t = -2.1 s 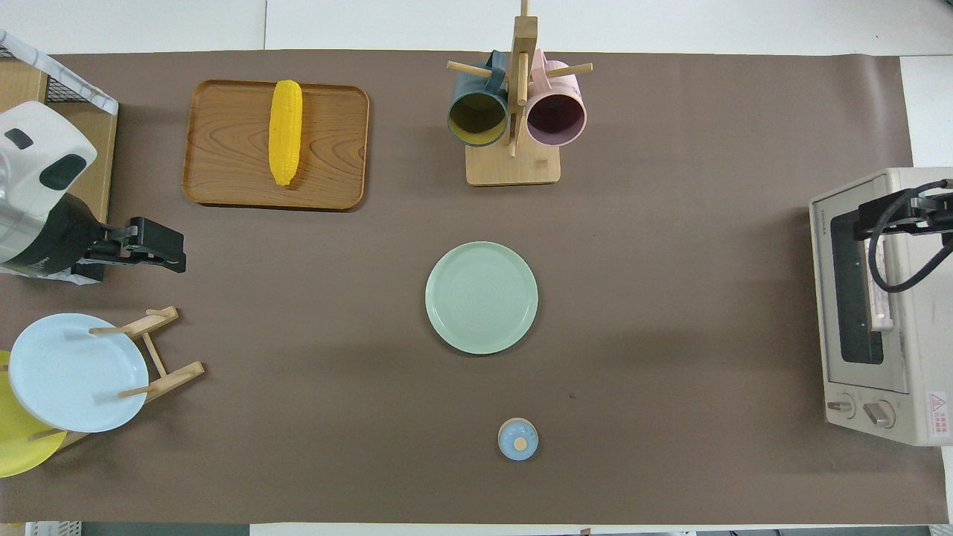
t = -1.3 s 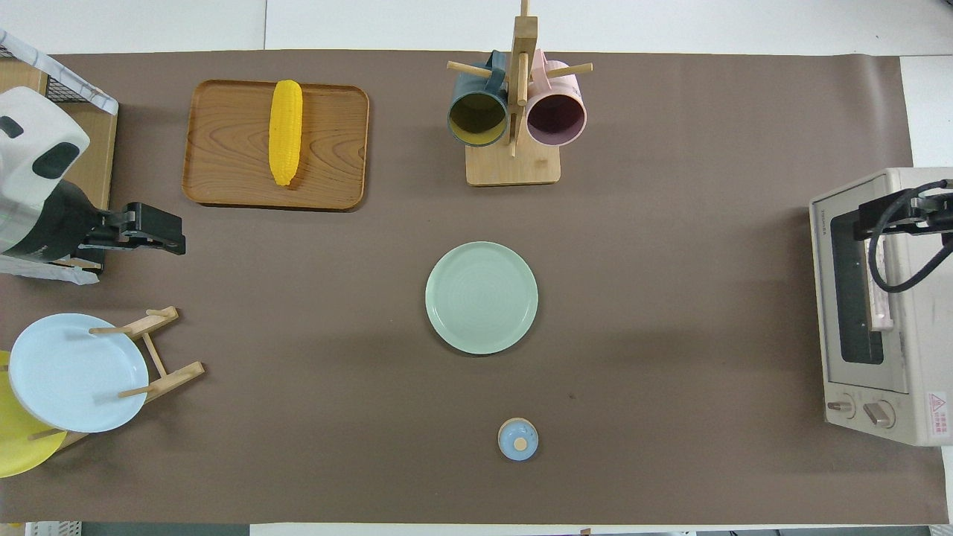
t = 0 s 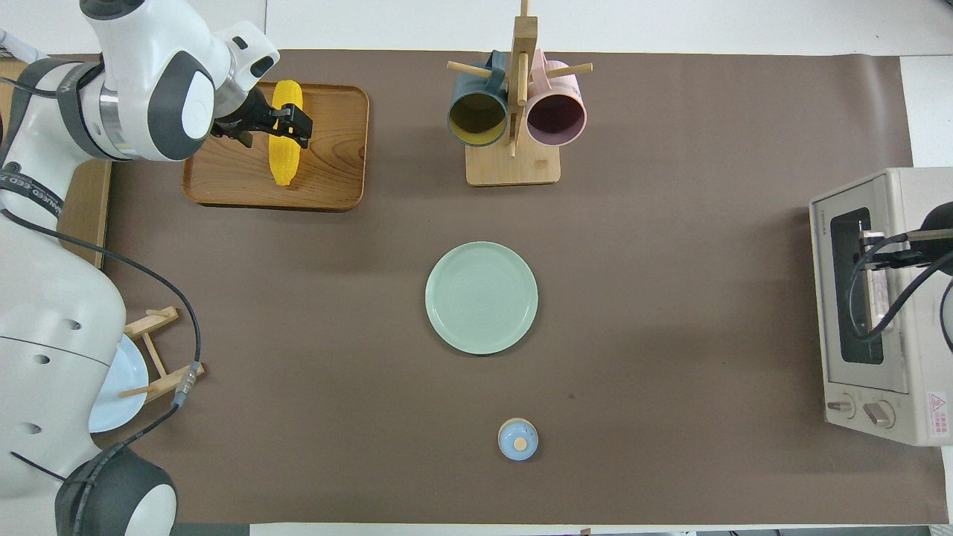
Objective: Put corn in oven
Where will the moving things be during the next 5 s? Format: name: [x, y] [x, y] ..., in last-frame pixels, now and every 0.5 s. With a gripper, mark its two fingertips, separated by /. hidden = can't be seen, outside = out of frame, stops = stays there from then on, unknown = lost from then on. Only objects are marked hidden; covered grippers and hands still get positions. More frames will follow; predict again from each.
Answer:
yellow corn cob: [284, 132] [284, 132] [284, 132] [292, 132] [281, 130] [345, 214] [445, 292] [477, 304] [488, 301] stops
oven door with glass window: [859, 281] [859, 281] [859, 281] [859, 281] [859, 281] [852, 282] [824, 283] [794, 287] [777, 290] stops
robot's left gripper: [296, 129]/[244, 127] [309, 136]/[259, 131] [309, 134]/[259, 128] [302, 136]/[272, 132] [288, 129]/[257, 128] [365, 219]/[329, 223] [467, 292]/[435, 295] [493, 299]/[464, 302] [504, 296]/[457, 301] [419, 238]/[360, 248] [258, 206]/[188, 217]
robot's right gripper: [868, 266]/[867, 266] [871, 270]/[871, 270] [878, 274]/[878, 274] [878, 276]/[877, 276] [871, 282]/[871, 282] [861, 282]/[861, 282] [798, 276]/[797, 276] [743, 261]/[743, 262] [717, 262]/[717, 262] [698, 262]/[698, 262] [649, 253]/[634, 252]

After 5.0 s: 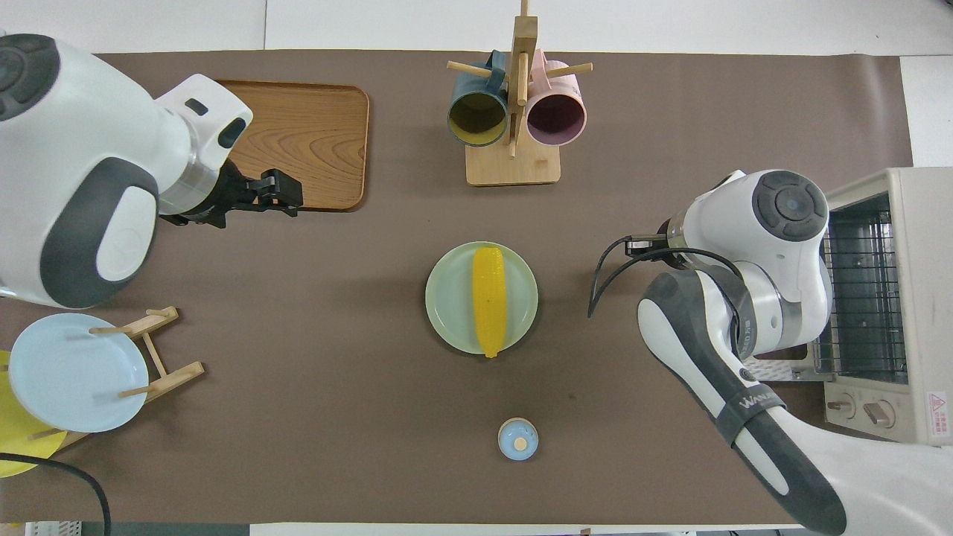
yellow corn cob: [488, 301] [488, 301] hidden [488, 301] [489, 303] [507, 303] [577, 281] [677, 272] hidden hidden hidden
light green plate: [481, 298] [481, 298] [481, 298] [481, 298] [482, 300] [500, 301] [563, 280] [631, 271] hidden hidden hidden
robot's left gripper: [270, 203]/[201, 214] [185, 260]/[103, 269] [157, 262]/[68, 269] [179, 255]/[97, 262] [183, 256]/[102, 262] [184, 255]/[103, 261] [185, 250]/[103, 256] stops
robot's right gripper: [649, 253]/[638, 252] [592, 240]/[555, 240] [467, 272]/[432, 267] [437, 287]/[402, 284] [439, 309]/[416, 308] [435, 313]/[426, 312] [481, 288]/[479, 288] [630, 274]/[628, 274] [725, 279]/[723, 279] [764, 271]/[762, 271] [797, 287]/[795, 287]

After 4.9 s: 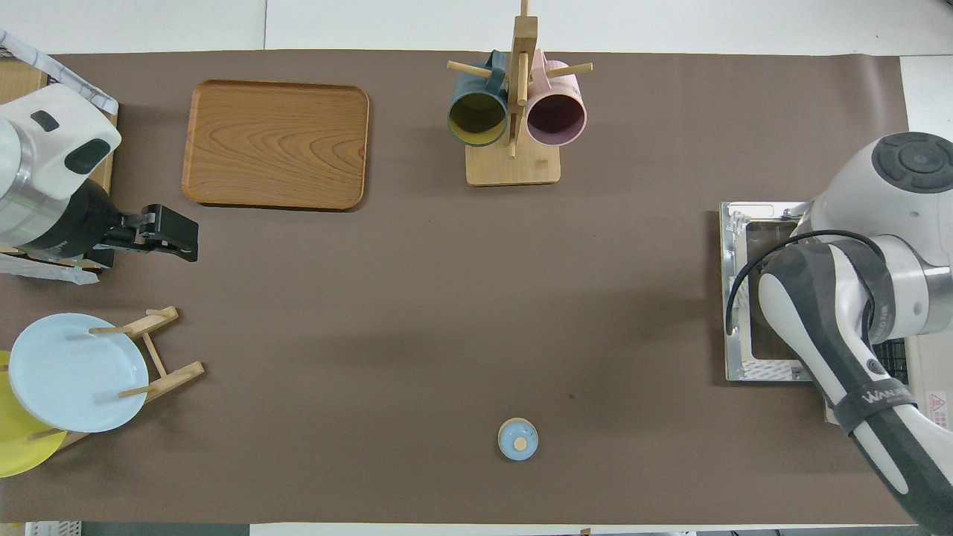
yellow corn cob: hidden hidden [841, 290] hidden [855, 293] [855, 293] [855, 293] [855, 293] [861, 292] hidden hidden
light green plate: hidden hidden [841, 290] hidden [852, 290] [852, 290] [852, 290] [852, 290] [861, 290] hidden hidden
oven door with glass window: [773, 292] [773, 292] [773, 292] [773, 292] [773, 292] [773, 292] [773, 292] [773, 292] [783, 290] [853, 281] [859, 281]
robot's right gripper: [792, 283]/[791, 283] [799, 300]/[798, 300] [811, 301]/[785, 305] [792, 271]/[758, 275] [679, 263]/[679, 263] [687, 286]/[687, 286] [700, 290]/[699, 290] [714, 287]/[714, 287] [741, 283]/[741, 283] [868, 276]/[867, 277] [890, 281]/[879, 282]

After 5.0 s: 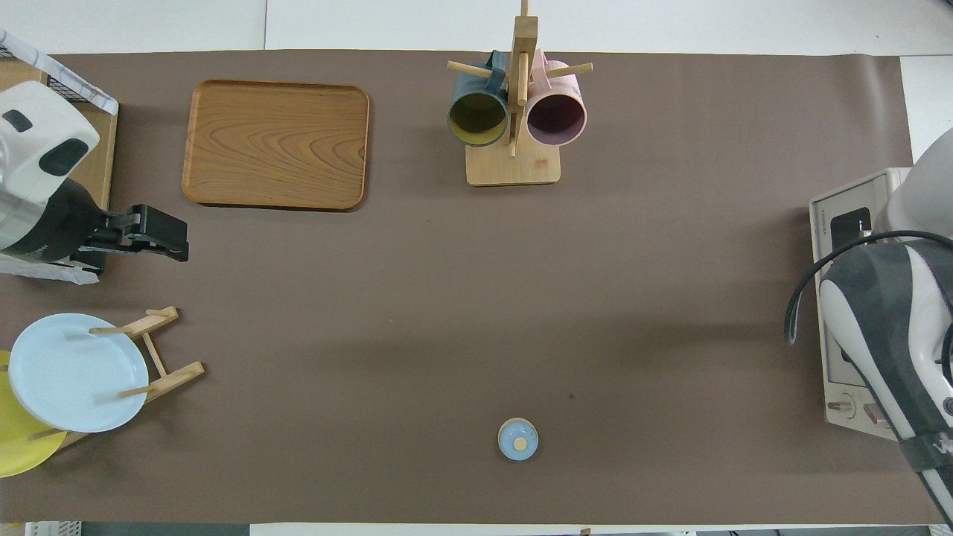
robot's right gripper: [884, 282]/[880, 283] [934, 262]/[867, 265] [947, 256]/[865, 260] [950, 254]/[868, 257] outside/[872, 256] outside/[873, 255] outside/[873, 250] stops

